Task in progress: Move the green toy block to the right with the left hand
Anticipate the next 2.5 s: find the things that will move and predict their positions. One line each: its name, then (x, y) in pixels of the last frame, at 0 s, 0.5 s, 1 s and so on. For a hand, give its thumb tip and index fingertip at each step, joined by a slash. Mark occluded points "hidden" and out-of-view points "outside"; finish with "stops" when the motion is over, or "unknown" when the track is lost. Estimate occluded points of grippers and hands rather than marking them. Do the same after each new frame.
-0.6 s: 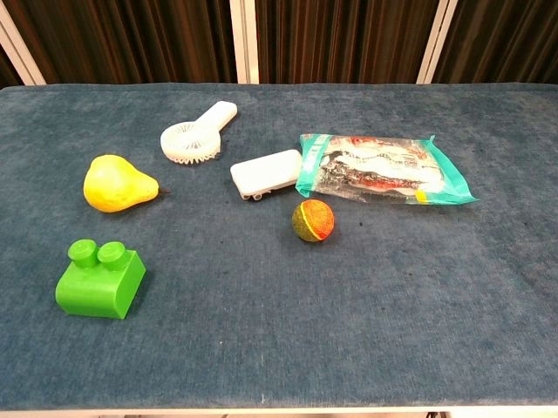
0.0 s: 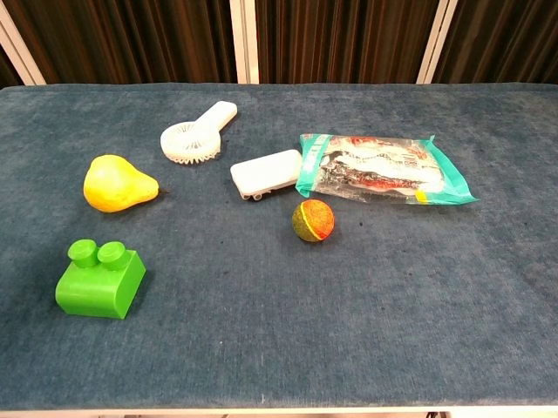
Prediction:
green toy block: (101, 280) (101, 280) (115, 279) (185, 269) (296, 290) (327, 295)
left robot hand: outside (57, 318)/(136, 226) (99, 320)/(161, 241) (173, 310)/(224, 242) (278, 325)/(340, 264) (271, 283)/(351, 196)

